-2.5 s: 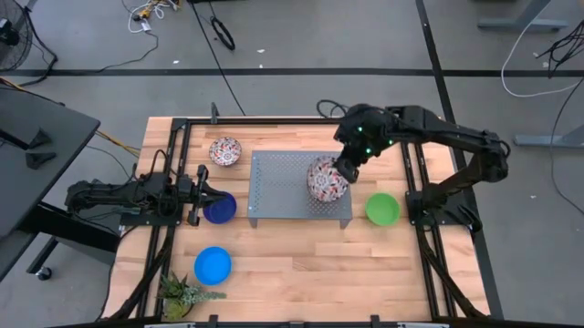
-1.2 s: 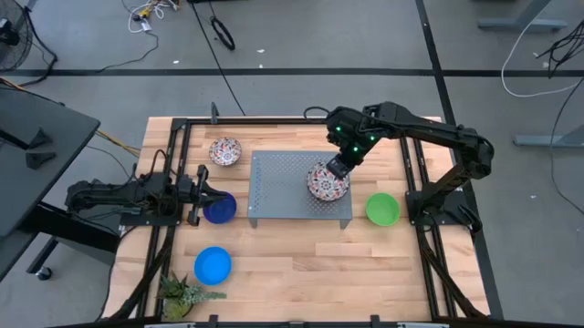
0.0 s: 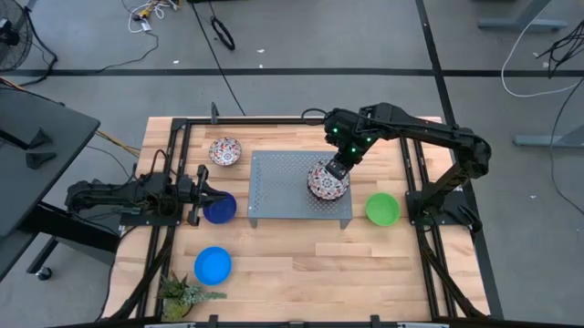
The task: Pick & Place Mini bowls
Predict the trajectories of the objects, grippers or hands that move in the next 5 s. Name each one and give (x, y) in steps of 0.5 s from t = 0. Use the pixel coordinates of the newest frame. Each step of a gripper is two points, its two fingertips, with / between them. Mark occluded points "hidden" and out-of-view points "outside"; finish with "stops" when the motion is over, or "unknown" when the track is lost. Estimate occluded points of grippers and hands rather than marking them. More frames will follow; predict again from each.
robot's right gripper: (337, 169)/(337, 169) (335, 169)/(337, 167) (333, 169)/(336, 166) (333, 169)/(337, 164) (334, 165)/(335, 159) (323, 161)/(323, 159) (327, 168)/(327, 168) (328, 166)/(328, 166) (332, 166)/(332, 166) stops

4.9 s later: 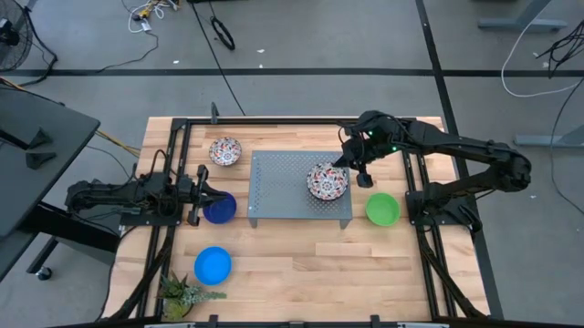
robot's right gripper: (334, 166)/(334, 166) (339, 169)/(339, 169) (339, 177)/(339, 177) (342, 180)/(342, 180) (341, 180)/(341, 180) (354, 178)/(354, 178) (375, 198)/(375, 198) (384, 215)/(384, 215) (388, 222)/(388, 222) stops

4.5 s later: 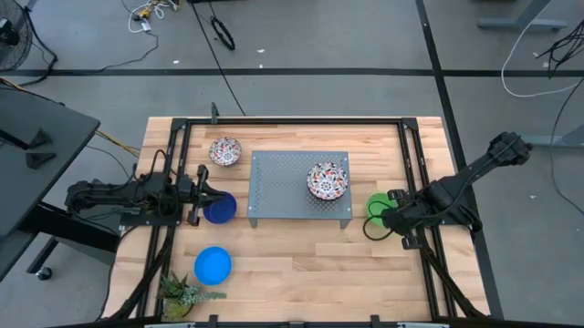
green bowl: (382, 210) (382, 210) (382, 210) (382, 210) (382, 210) (382, 210) (382, 210) (382, 209) (377, 205) (360, 196) (344, 188)
robot's right gripper: (389, 227)/(389, 227) (387, 226)/(386, 224) (383, 230)/(382, 219) (381, 230)/(380, 219) (378, 229)/(378, 218) (378, 228)/(379, 218) (378, 227)/(378, 224) (378, 228)/(378, 228) (383, 221)/(383, 221) (375, 204)/(375, 204) (356, 209)/(356, 209)

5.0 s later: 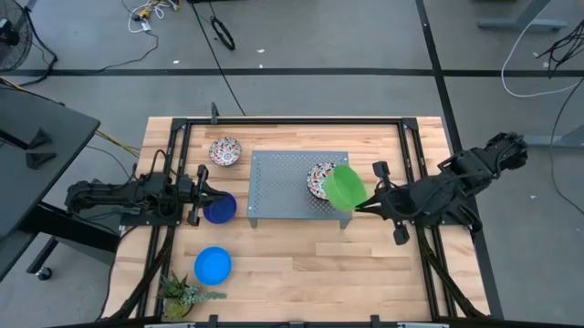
green bowl: (344, 188) (331, 176) (318, 167) (306, 155) (301, 135) (304, 120) (306, 108) (306, 107) (308, 100) (308, 95) (302, 95)
robot's left gripper: (227, 195)/(227, 197) (227, 195)/(227, 197) (218, 194)/(218, 196) (196, 179)/(194, 181) (199, 166)/(198, 167) (208, 157)/(208, 159) (228, 136)/(228, 138) (252, 118)/(253, 120) (267, 113)/(269, 115) (269, 104)/(272, 107) (262, 94)/(276, 106)
robot's right gripper: (356, 209)/(356, 209) (341, 194)/(341, 194) (327, 188)/(327, 188) (317, 180)/(317, 180) (310, 144)/(310, 144) (317, 123)/(317, 123) (320, 118)/(320, 118) (319, 118)/(319, 118) (323, 109)/(323, 109) (321, 104)/(321, 104) (317, 105)/(317, 105)

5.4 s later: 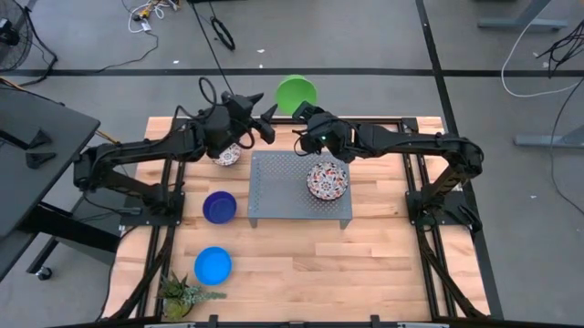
green bowl: (296, 96) (292, 96) (290, 96) (288, 99) (286, 102) (275, 105) (262, 110) (268, 129) (272, 147) (273, 158) (274, 170)
robot's left gripper: (264, 95)/(277, 105) (264, 92)/(277, 102) (271, 97)/(277, 102) (273, 98)/(274, 98) (273, 99)/(274, 100) (258, 97)/(258, 97) (243, 100)/(243, 100) (258, 123)/(258, 123) (262, 136)/(262, 136) (264, 148)/(264, 148) (265, 163)/(265, 163)
robot's right gripper: (309, 106)/(309, 106) (305, 105)/(305, 105) (303, 105)/(303, 105) (300, 107)/(299, 106) (298, 116)/(293, 109) (293, 121)/(287, 113) (294, 115)/(294, 104) (315, 91)/(324, 78) (337, 88)/(346, 78) (368, 96)/(368, 95) (384, 123)/(384, 123)

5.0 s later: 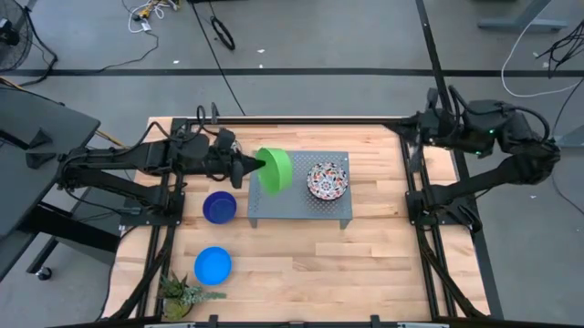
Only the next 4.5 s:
robot's left gripper: (265, 163)/(265, 163) (261, 174)/(262, 174) (262, 168)/(262, 168) (268, 164)/(268, 164) (268, 166)/(268, 166) (266, 174)/(267, 174) (266, 176)/(266, 176) (260, 175)/(260, 175) stops
robot's right gripper: (384, 123)/(384, 123) (390, 135)/(390, 134) (390, 136)/(390, 136) stops

